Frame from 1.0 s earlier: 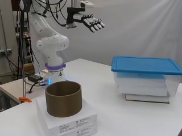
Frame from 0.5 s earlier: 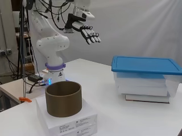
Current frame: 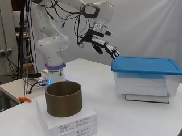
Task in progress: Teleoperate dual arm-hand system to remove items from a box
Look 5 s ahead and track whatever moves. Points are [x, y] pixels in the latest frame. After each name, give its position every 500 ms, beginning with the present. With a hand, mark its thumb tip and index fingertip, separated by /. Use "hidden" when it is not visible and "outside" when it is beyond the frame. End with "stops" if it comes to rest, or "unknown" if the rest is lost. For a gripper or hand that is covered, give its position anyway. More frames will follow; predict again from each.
blue plastic lid: [147, 65] [147, 65] [147, 65] [152, 59] [175, 62] hidden hidden hidden hidden hidden hidden
red and white snack bar: hidden hidden hidden [133, 70] [133, 70] [133, 70] [133, 70] [133, 70] [128, 67] [126, 59] [107, 61]
five-fingered robot hand: [102, 54]/[119, 54] [102, 66]/[122, 59] [111, 69]/[125, 64] [118, 53]/[130, 47] [133, 34]/[143, 28] [132, 35]/[149, 32] [129, 49]/[146, 50] [129, 60]/[144, 63] [123, 67]/[133, 67] [121, 61]/[131, 61] [103, 61]/[113, 60]

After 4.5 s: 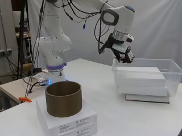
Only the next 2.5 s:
red and white snack bar: [126, 59] [107, 61] [88, 63] [79, 73] [72, 85] [65, 97]
five-fingered robot hand: [121, 61]/[131, 61] [103, 61]/[113, 60] [86, 61]/[94, 59] [84, 54]/[93, 54] [87, 46]/[97, 48] [89, 38]/[102, 42]

